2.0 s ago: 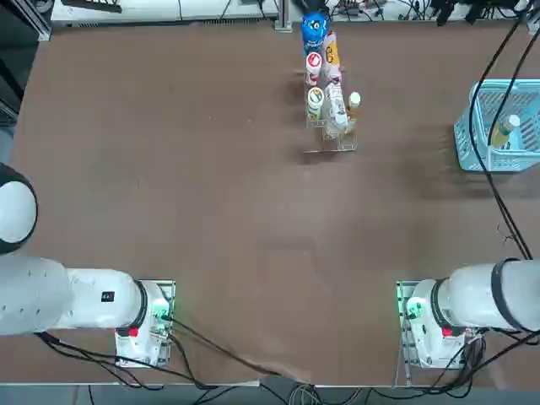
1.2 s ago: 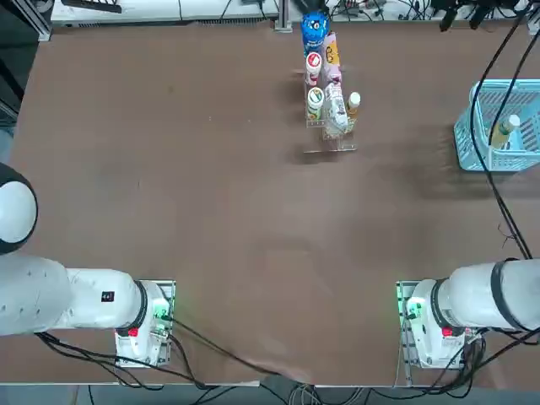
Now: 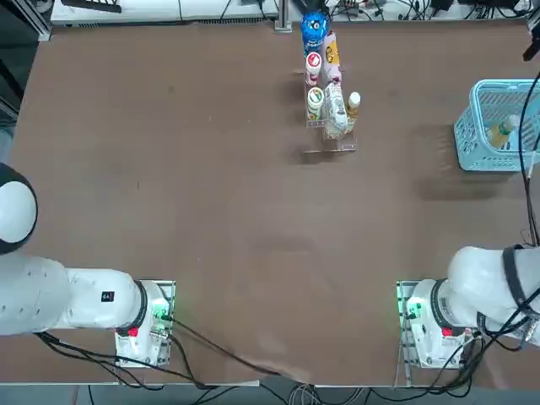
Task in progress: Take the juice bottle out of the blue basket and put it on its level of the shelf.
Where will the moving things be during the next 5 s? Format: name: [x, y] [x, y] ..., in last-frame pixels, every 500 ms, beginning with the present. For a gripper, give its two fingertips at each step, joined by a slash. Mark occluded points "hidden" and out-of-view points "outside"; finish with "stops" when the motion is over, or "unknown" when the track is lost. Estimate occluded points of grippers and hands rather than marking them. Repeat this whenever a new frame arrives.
right gripper: [526, 59]/[538, 59] [526, 78]/[538, 79] [518, 100]/[538, 101] [508, 109]/[533, 111] [499, 118]/[525, 119] [498, 121]/[522, 121] [497, 123]/[522, 123] [497, 125]/[521, 124] [497, 127]/[521, 125] [498, 127]/[519, 126] [499, 127]/[516, 127]

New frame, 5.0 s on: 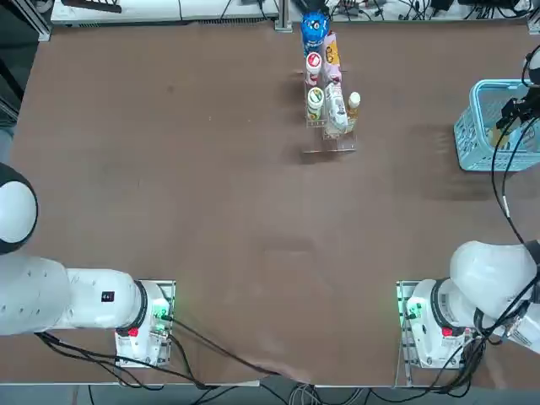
juice bottle with white cap: [503, 133] [505, 130] [526, 102] [516, 65] [460, 50] [425, 55] [401, 61] [382, 66] [364, 70] [352, 72] [348, 74]
right gripper: [499, 127]/[516, 127] [506, 120]/[520, 121] [533, 85]/[538, 87] [521, 47]/[537, 49] [461, 33]/[477, 31] [423, 42]/[438, 37] [400, 51]/[413, 45] [382, 59]/[393, 52] [366, 66]/[374, 59] [355, 68]/[362, 61] [351, 71]/[358, 63]

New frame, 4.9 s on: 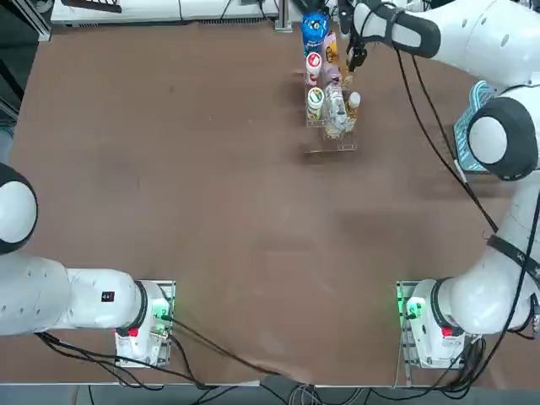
right gripper: [351, 70]/[359, 62] [351, 72]/[358, 63] [352, 74]/[357, 65] [352, 76]/[356, 66] [351, 78]/[355, 68] [350, 82]/[355, 71] [351, 84]/[355, 69] [360, 72]/[363, 53] [380, 40]/[382, 18] [398, 18]/[404, 0] [419, 10]/[435, 0]

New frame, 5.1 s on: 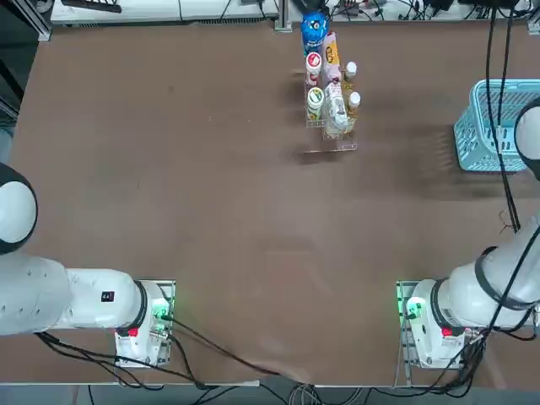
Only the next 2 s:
right gripper: [424, 8]/[443, 0] [451, 17]/[480, 11] [449, 29]/[480, 29] [447, 27]/[478, 26] [445, 26]/[477, 25]

